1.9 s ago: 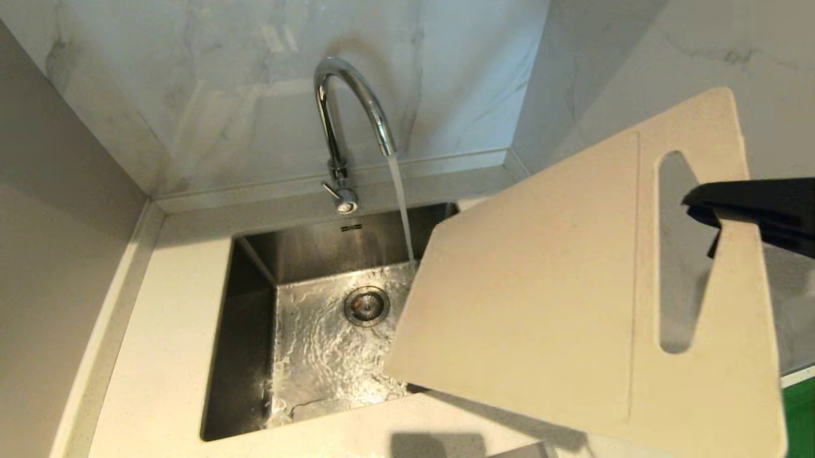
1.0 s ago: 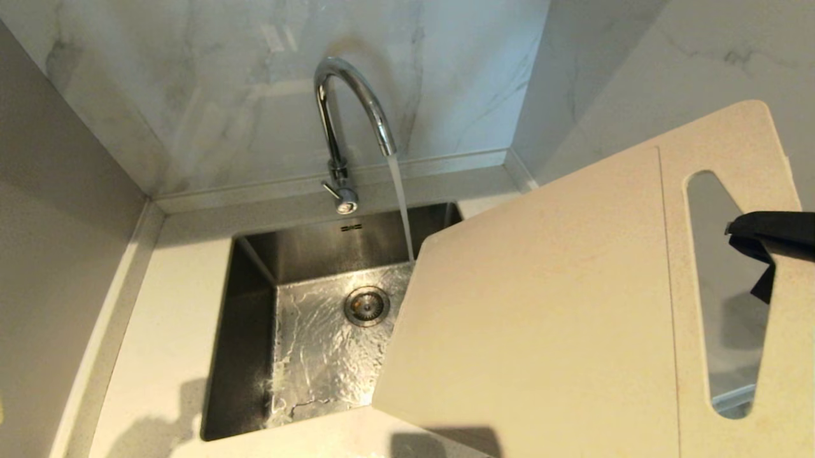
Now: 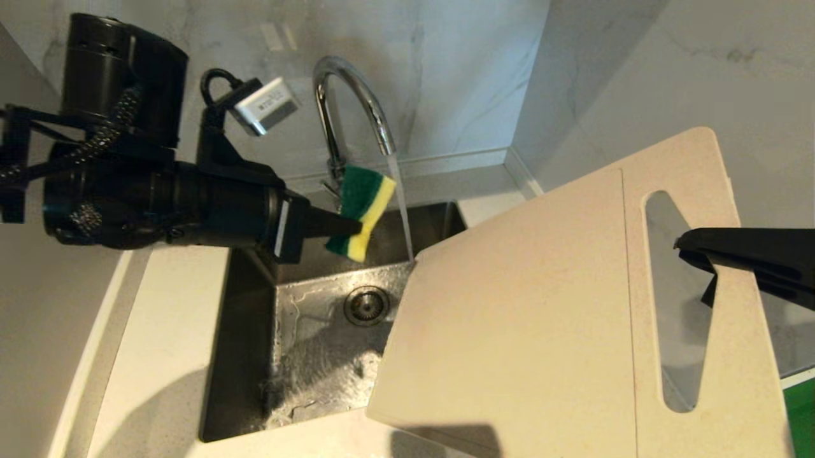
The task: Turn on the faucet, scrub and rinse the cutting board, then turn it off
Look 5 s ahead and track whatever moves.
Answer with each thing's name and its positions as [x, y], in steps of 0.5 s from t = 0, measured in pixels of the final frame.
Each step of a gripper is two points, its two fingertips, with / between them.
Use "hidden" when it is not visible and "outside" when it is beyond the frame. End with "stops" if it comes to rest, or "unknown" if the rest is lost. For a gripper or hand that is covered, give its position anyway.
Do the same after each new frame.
beige cutting board: [574, 329] [575, 327] [578, 328] [587, 312] [585, 303] [577, 322] [575, 329] [574, 334] [570, 329] [557, 316] [522, 289]
green and yellow sponge: [360, 214] [436, 276] [451, 326] [404, 371] [360, 385] [358, 337] [400, 315] [426, 301] [390, 320] [349, 327] [296, 314]
robot's left gripper: [359, 233]/[360, 233] [433, 295]/[434, 296] [443, 344]/[444, 344] [395, 382]/[396, 383] [350, 421]/[351, 422] [345, 338]/[346, 339] [396, 275]/[397, 276] [419, 319]/[420, 320] [384, 322]/[385, 323] [345, 350]/[346, 351] [291, 330]/[292, 330]
robot's right gripper: [681, 244]/[682, 251] [681, 242]/[682, 248] [683, 239]/[684, 245] [690, 220]/[691, 227] [697, 204]/[697, 211] [681, 237]/[682, 243] [676, 245]/[677, 252] [676, 240]/[676, 246] [675, 239]/[675, 246] [675, 232]/[675, 238] [624, 234]/[625, 239]

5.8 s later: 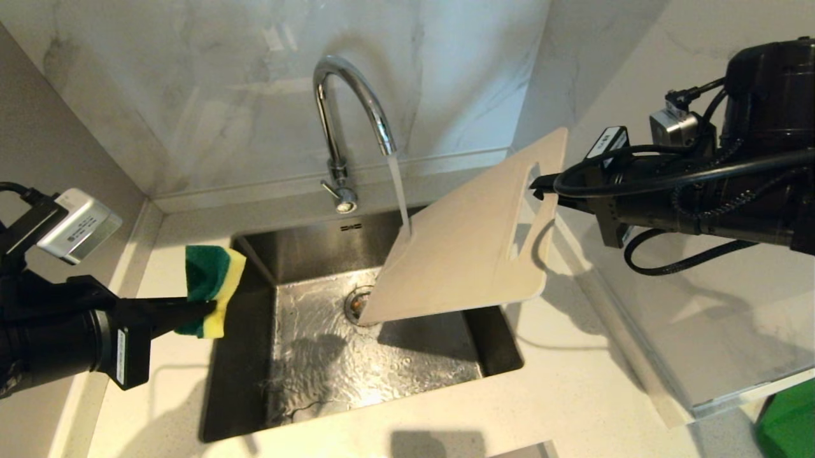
beige cutting board: [467, 244] [459, 236] [465, 245] [537, 285] [619, 329] [633, 342] [638, 355] [629, 371] [614, 389] [600, 405] [565, 411]
green and yellow sponge: [211, 291] [201, 308] [200, 310] [186, 319] [170, 328] [166, 334] [169, 345] [176, 357] [182, 360] stops
robot's left gripper: [218, 309]/[219, 310] [206, 326]/[207, 327] [206, 328]/[207, 329] [197, 333]/[198, 334] [180, 347]/[181, 348] [174, 352]/[175, 353] [176, 360]/[177, 361] [181, 374]/[182, 375] [187, 376]/[188, 376] stops
robot's right gripper: [537, 191]/[539, 195] [522, 183]/[524, 187] [531, 188]/[533, 193] [625, 217]/[626, 223] outside outside outside [735, 292]/[738, 297] [726, 330]/[731, 333] [731, 367]/[737, 368] [708, 393]/[714, 393]

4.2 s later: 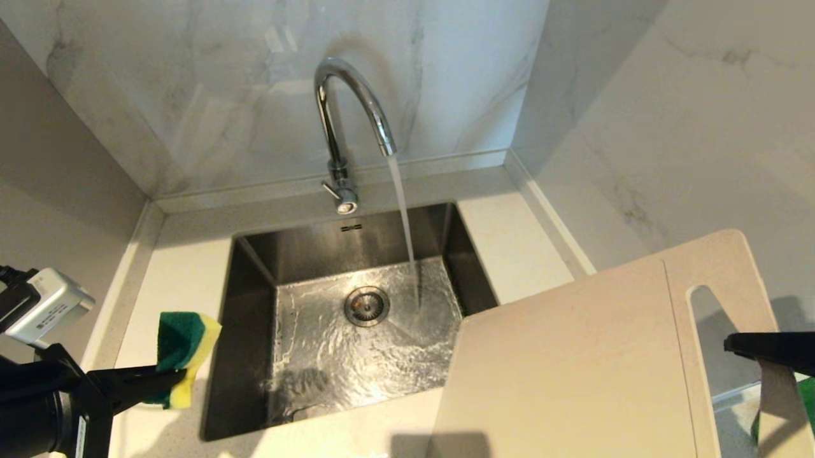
beige cutting board: [611, 398] [588, 408] [545, 413] [496, 414] [472, 411] [449, 408] [444, 401] stops
green and yellow sponge: [185, 360] [187, 361] [186, 362] [185, 363] [185, 365] [185, 367] [186, 375] [184, 379] [182, 381] stops
robot's left gripper: [188, 376]/[189, 377] [189, 378]/[190, 379] [188, 379]/[189, 380] [187, 379]/[188, 379] [186, 382]/[187, 383] [187, 384]/[188, 385] [189, 390]/[189, 391] [186, 398]/[187, 399] stops
robot's right gripper: [732, 347]/[737, 349] [729, 383]/[734, 384] [688, 401]/[694, 400] [626, 391]/[633, 391] [594, 397]/[601, 396] [576, 390]/[583, 390] [554, 387]/[591, 388] [544, 375]/[596, 379] [545, 366]/[602, 372] [557, 364]/[591, 369] [572, 366]/[574, 366]

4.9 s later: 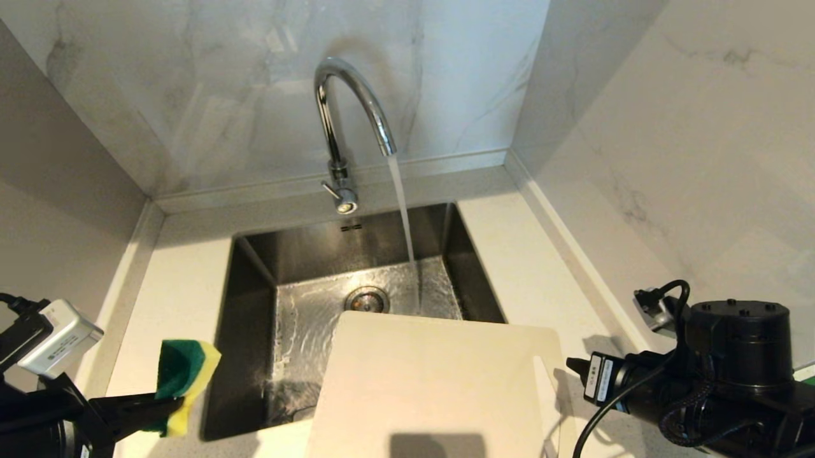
green and yellow sponge: [183, 387] [183, 389] [183, 393] [181, 396] [178, 398] [175, 400] [173, 400] [174, 402] [171, 402] [174, 401] [183, 384]
robot's left gripper: [185, 403]/[186, 404] [185, 407]/[186, 408] [184, 411]/[185, 412] [182, 415]/[183, 415] [179, 414]/[180, 415] [176, 411]/[177, 412] [175, 416]/[176, 417] [176, 419]/[176, 420] [173, 418]/[174, 419] [175, 421]/[176, 422] [180, 407]/[181, 408]
robot's right gripper: [572, 366]/[573, 367] [592, 365]/[594, 366] [797, 411]/[798, 412] outside outside outside outside outside outside stops

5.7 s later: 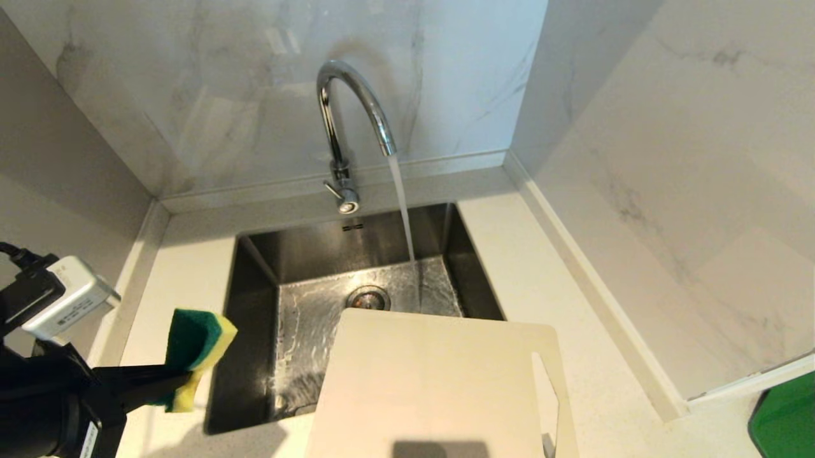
green and yellow sponge: [196, 359] [215, 383] [233, 407] [262, 362] [265, 287] [187, 271] [144, 278] [151, 281] [158, 290] stops
robot's left gripper: [196, 377]/[197, 378] [200, 429]/[201, 430] [221, 440]/[222, 441] [285, 379]/[286, 379] [276, 297]/[277, 297] [190, 284]/[191, 284] [144, 292]/[145, 292] [155, 294]/[156, 294] [150, 301]/[181, 301] [135, 300]/[183, 300] [152, 283]/[196, 289]

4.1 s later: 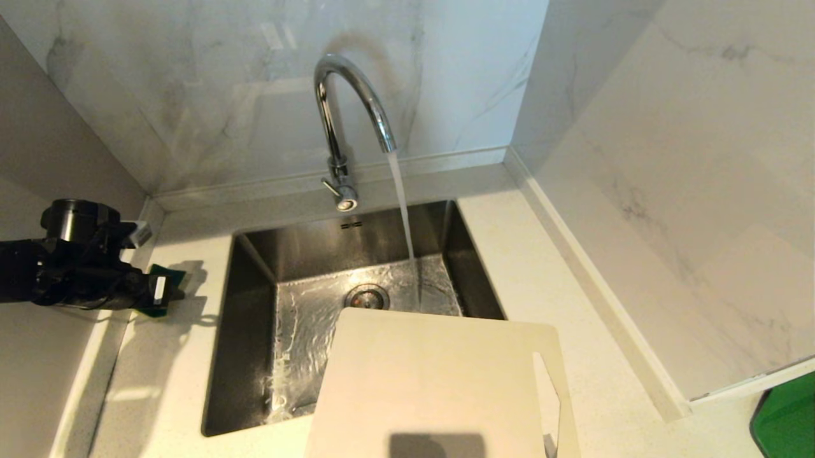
robot's left gripper: [148, 301]/[183, 301] [131, 299]/[182, 300] [164, 282]/[202, 288] [239, 253]/[240, 253] [294, 222]/[295, 222] [324, 214]/[325, 214] [327, 204]/[328, 204] [324, 205]/[325, 205] [326, 197]/[327, 197] [324, 190]/[325, 190] [325, 187]/[325, 187]

